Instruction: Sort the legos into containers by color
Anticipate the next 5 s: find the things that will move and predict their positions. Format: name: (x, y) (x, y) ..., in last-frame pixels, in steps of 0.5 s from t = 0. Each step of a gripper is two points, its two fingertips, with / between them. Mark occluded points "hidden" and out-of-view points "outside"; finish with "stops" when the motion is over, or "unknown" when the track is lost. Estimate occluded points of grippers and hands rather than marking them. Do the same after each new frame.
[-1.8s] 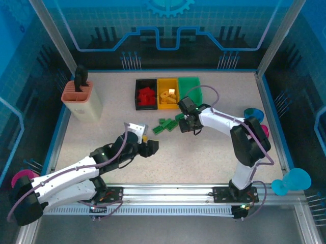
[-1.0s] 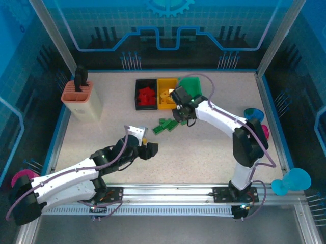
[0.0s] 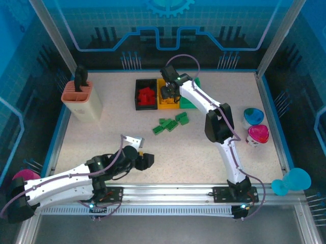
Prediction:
green lego brick: (158, 130) (158, 130) (158, 130) (158, 130) hidden hidden hidden hidden hidden (187, 89) (187, 89)
robot's left gripper: (142, 154)/(153, 156) (141, 137)/(156, 139) (143, 132)/(156, 132) (148, 129)/(161, 131) (152, 130)/(163, 131) (159, 133)/(164, 134) (172, 107)/(176, 108) (190, 97)/(194, 98) (190, 92)/(195, 93) (182, 88)/(194, 90) (150, 107)/(162, 112)
robot's right gripper: (165, 95)/(175, 93) (167, 86)/(181, 82) (181, 126)/(195, 124) (187, 136)/(200, 136) (189, 138)/(202, 137) (190, 139)/(203, 139) (196, 138)/(208, 139) (193, 148)/(205, 147) (192, 151)/(204, 150) (194, 147)/(207, 146) (186, 129)/(200, 127)

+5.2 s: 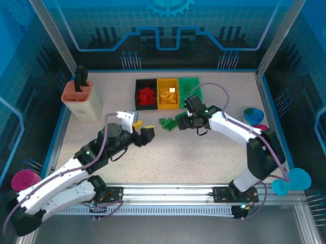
robot's left gripper: (142, 123)/(154, 127) (138, 142)/(149, 145) (137, 142)/(149, 145) (137, 142)/(148, 145) (137, 142)/(148, 145) (137, 142)/(148, 146) (138, 145)/(150, 148) (139, 147)/(151, 151) (140, 148)/(151, 151) (153, 144)/(167, 149) (155, 127)/(168, 128)
robot's right gripper: (182, 124)/(195, 122) (179, 122)/(190, 119) (179, 122)/(188, 120) (181, 124)/(188, 122) (181, 124)/(190, 122) (182, 125)/(190, 123) (183, 103)/(191, 101) (187, 97)/(195, 96) (185, 96)/(195, 96) (187, 101)/(198, 101) (190, 116)/(201, 115)

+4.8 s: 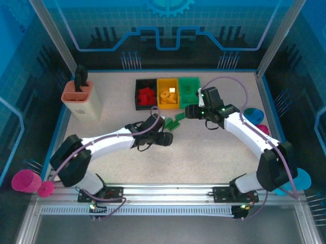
green lego brick: (190, 101) (190, 101) (190, 101) (190, 101) (190, 101) (190, 101) (190, 101) (189, 101) (186, 101) (183, 102) (181, 102)
robot's left gripper: (156, 136)/(169, 139) (155, 122)/(167, 122) (155, 119)/(165, 119) (157, 120)/(164, 120) (157, 120)/(162, 120) (169, 97)/(173, 98) (183, 94)/(187, 95) (187, 93)/(196, 93) (186, 93)/(197, 94) (180, 94)/(191, 94) (171, 98)/(182, 98)
robot's right gripper: (188, 112)/(200, 111) (192, 119)/(203, 119) (194, 124)/(206, 124) (195, 126)/(207, 126) (196, 127)/(207, 127) (199, 132)/(210, 133) (198, 142)/(209, 143) stops

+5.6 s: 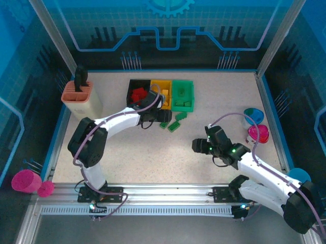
green lego brick: (165, 123) (165, 123) (165, 123) (165, 124) hidden hidden hidden hidden (181, 100) stops
robot's left gripper: (158, 115)/(168, 116) (157, 121)/(166, 122) (160, 120)/(168, 122) (160, 123)/(168, 124) (163, 122)/(167, 123) (175, 101)/(179, 101) (180, 96)/(184, 96) (178, 93)/(187, 94) (167, 80)/(178, 82) (150, 112)/(161, 116) (131, 133)/(142, 135)
robot's right gripper: (195, 144)/(207, 144) (195, 144)/(206, 144) (196, 145)/(207, 145) (196, 145)/(207, 146) (196, 145)/(207, 146) (197, 148)/(208, 149) (198, 149)/(209, 150) (198, 149)/(209, 150) (194, 148)/(206, 149) (180, 133)/(193, 135) (174, 128)/(185, 131)

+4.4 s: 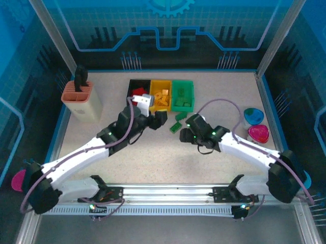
green lego brick: (176, 127) (176, 127) hidden hidden (176, 127) hidden hidden hidden hidden hidden (182, 96)
robot's left gripper: (155, 107)/(166, 110) (134, 131)/(145, 134) (128, 135)/(138, 137) (128, 136)/(139, 138) (128, 137)/(138, 139) (127, 137)/(138, 139) (127, 137)/(138, 139) (128, 137)/(139, 139) stops
robot's right gripper: (184, 136)/(196, 137) (174, 128)/(185, 131) (170, 132)/(180, 135) (171, 131)/(180, 134) (171, 128)/(181, 132) (174, 127)/(182, 131) (180, 128)/(184, 129) (181, 101)/(185, 102) (184, 96)/(189, 97) (182, 96)/(191, 96) (180, 94)/(191, 94)

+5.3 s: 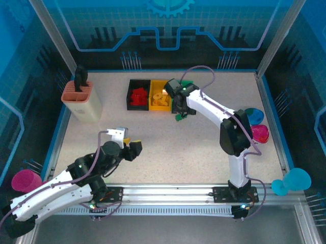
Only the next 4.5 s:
green lego brick: (181, 116) hidden hidden hidden hidden hidden hidden hidden hidden (184, 97)
robot's left gripper: (130, 139)/(140, 142) (130, 139)/(141, 142) (129, 139)/(139, 141) (129, 139)/(140, 142) (129, 140)/(140, 142) (130, 140)/(140, 142) (129, 140)/(140, 142) (129, 140)/(140, 142) (129, 139)/(140, 141) (122, 130)/(139, 133)
robot's right gripper: (179, 110)/(191, 111) (174, 116)/(184, 119) (174, 117)/(184, 120) (181, 121)/(186, 123) (186, 123)/(190, 124) (182, 104)/(186, 104) (183, 97)/(187, 98) (180, 99)/(186, 99) (181, 99)/(189, 99) (193, 99)/(205, 98)

